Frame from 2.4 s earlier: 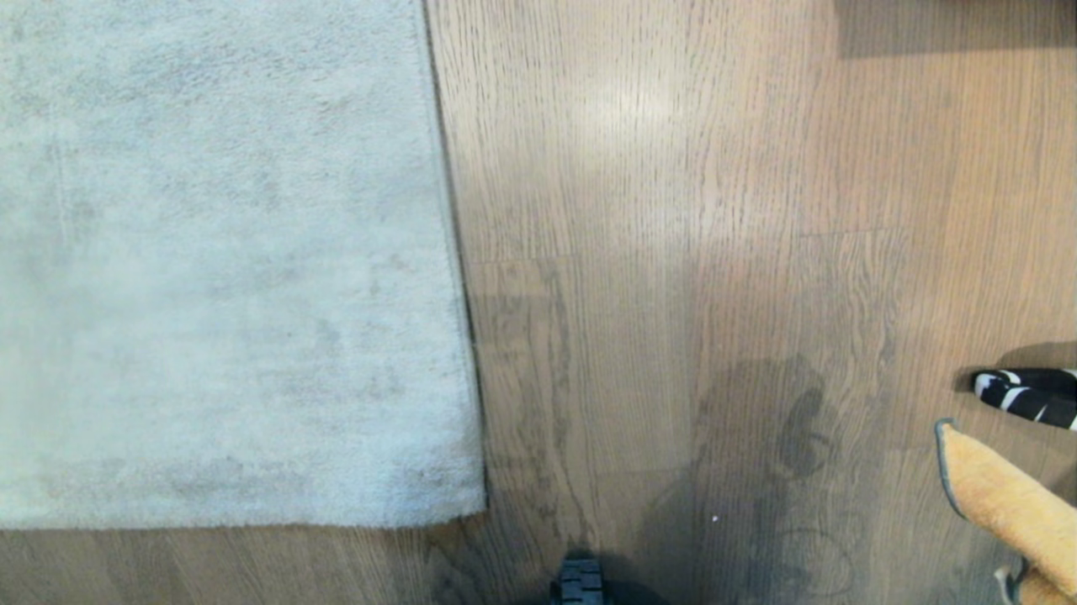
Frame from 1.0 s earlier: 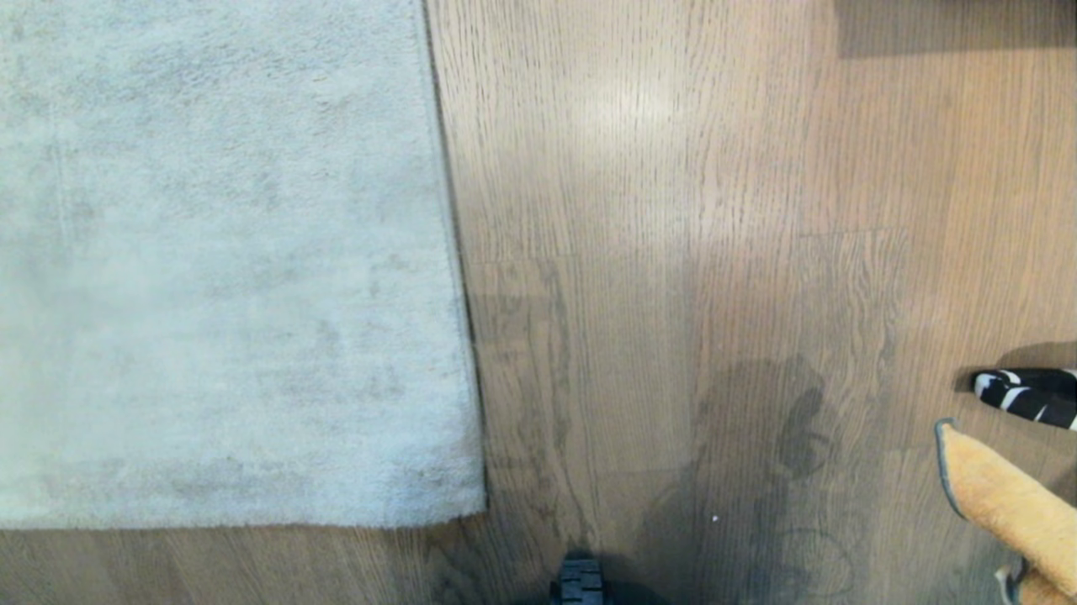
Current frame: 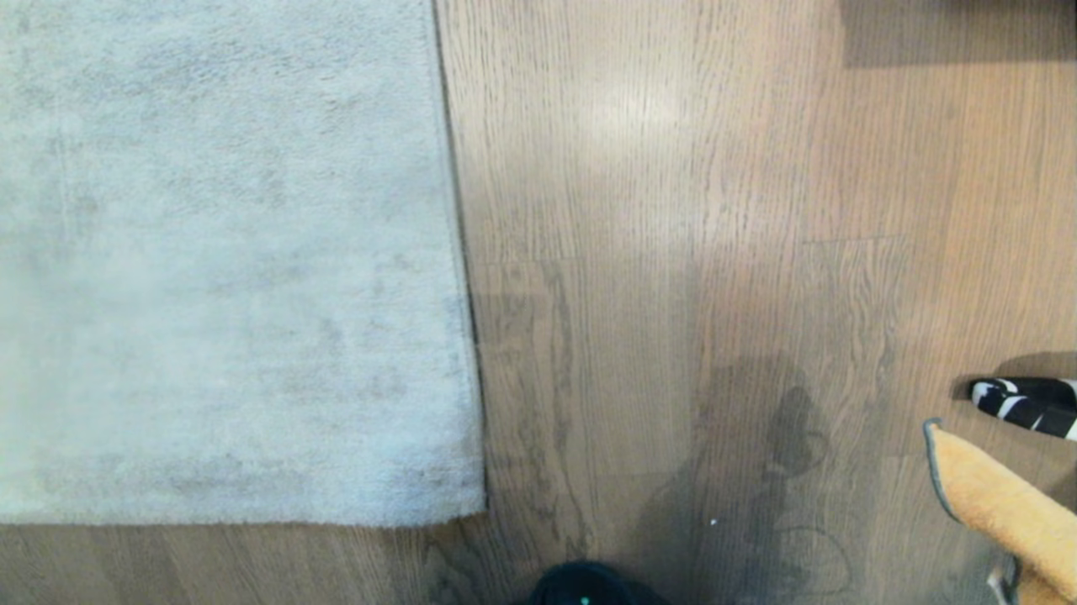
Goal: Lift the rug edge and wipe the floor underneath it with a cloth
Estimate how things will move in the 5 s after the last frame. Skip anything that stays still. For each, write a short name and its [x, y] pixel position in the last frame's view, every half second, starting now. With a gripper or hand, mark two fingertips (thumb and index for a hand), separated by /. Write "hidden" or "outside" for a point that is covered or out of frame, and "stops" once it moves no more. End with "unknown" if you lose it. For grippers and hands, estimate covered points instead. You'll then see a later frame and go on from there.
orange cloth with gray trim: [1020, 521] [1022, 522] [1025, 522] [1026, 523] [1026, 523] [1020, 517] [992, 466] [947, 379] [872, 283] [854, 239] [860, 223]
right gripper: outside outside outside outside outside outside outside [947, 388]/[957, 379] [874, 291]/[883, 285] [859, 259]/[868, 252] [869, 241]/[879, 233]

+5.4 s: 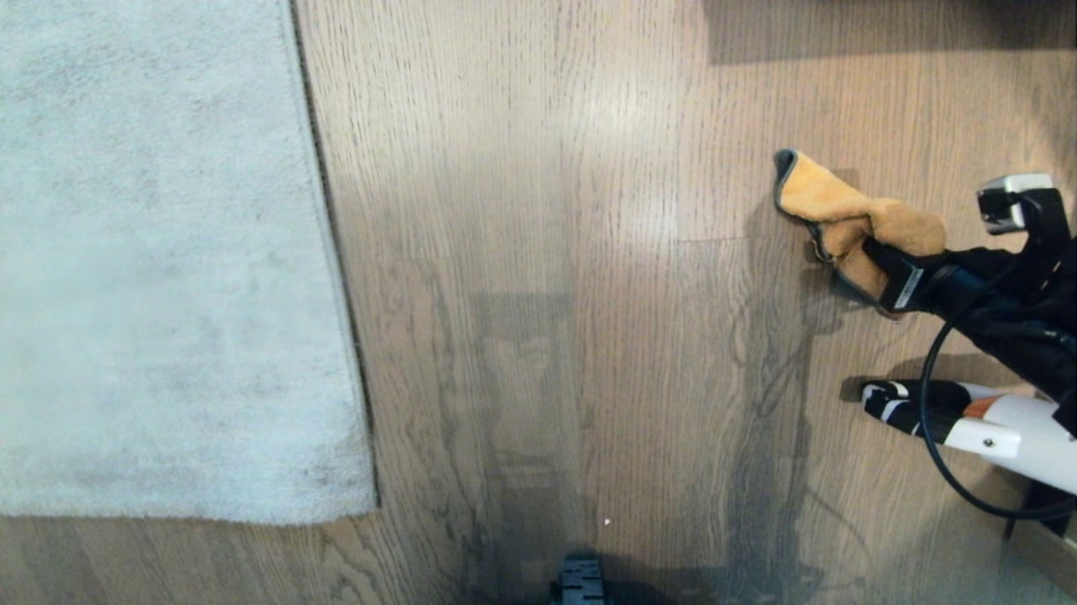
right gripper: [863, 244]/[885, 229] [866, 242]/[921, 227] [896, 276]/[981, 261] [928, 311]/[1024, 294] [972, 333]/[1044, 318] [1022, 362]/[1067, 347] outside outside outside outside outside

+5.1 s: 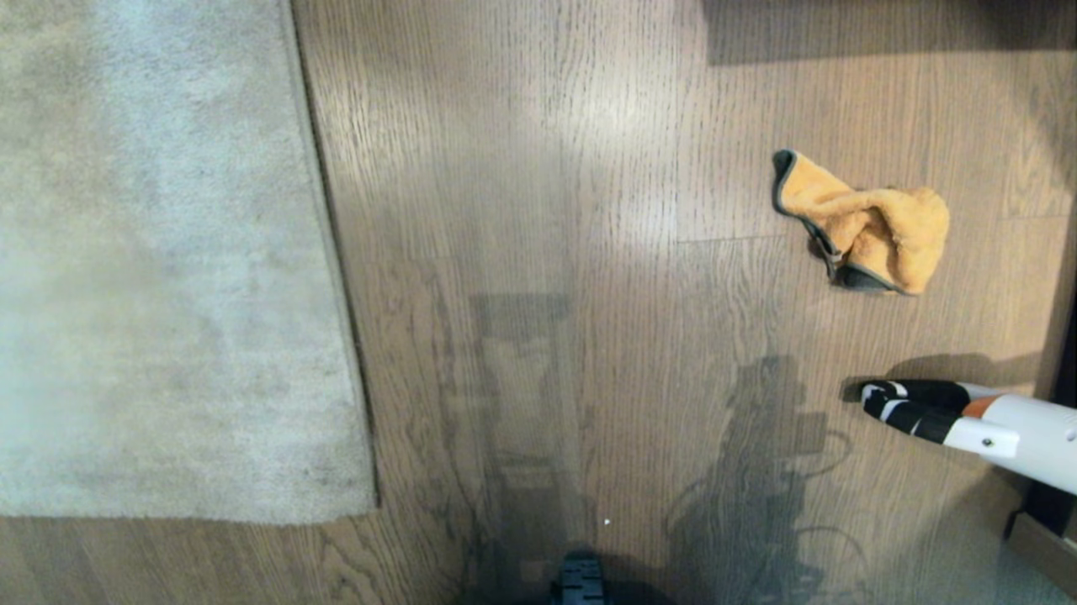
orange cloth with gray trim: [870, 225] [870, 225] [870, 225] [869, 226] [867, 227] [841, 244] [807, 270] [781, 292] [762, 317] [749, 339] [736, 361]

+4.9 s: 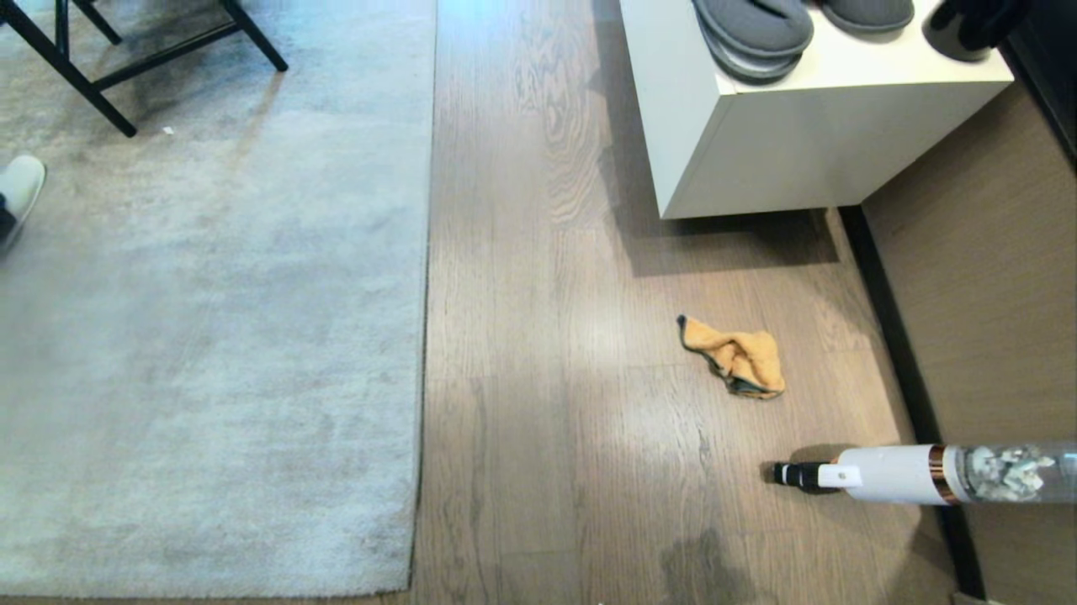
orange cloth with gray trim: [737, 358] [729, 381] [720, 404] [714, 427] [709, 450] [707, 466] [707, 472] stops
human hand: outside outside outside outside outside [96, 96]/[108, 114] [128, 108]/[139, 123] [160, 119]/[170, 131] outside outside outside

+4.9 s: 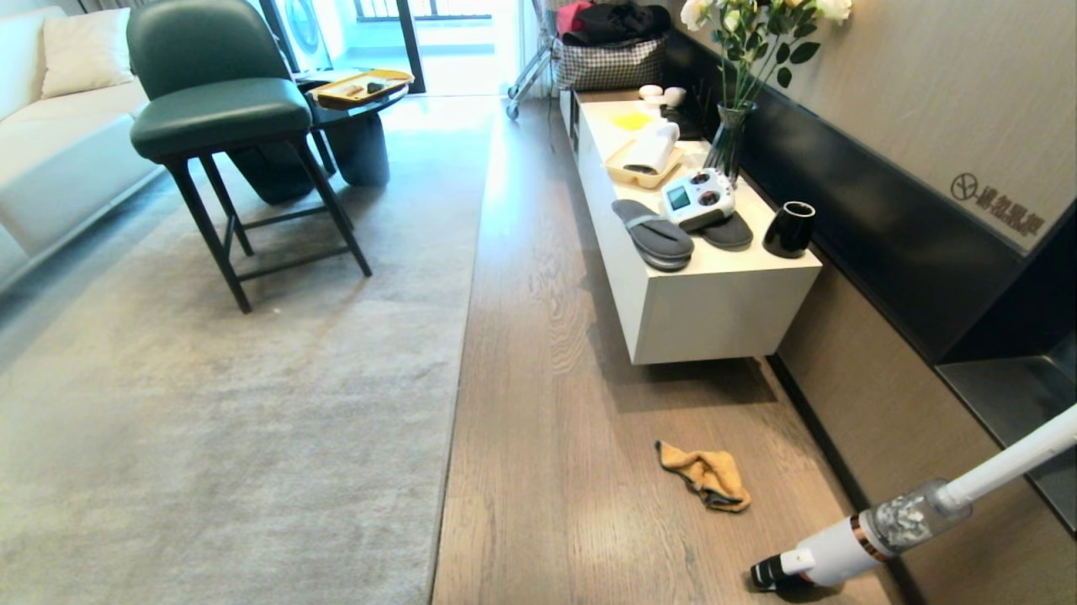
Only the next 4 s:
orange cloth with gray trim: [707, 476] [706, 478] [704, 480] [702, 485] [696, 498] [689, 512] [682, 523] [676, 530] [675, 536]

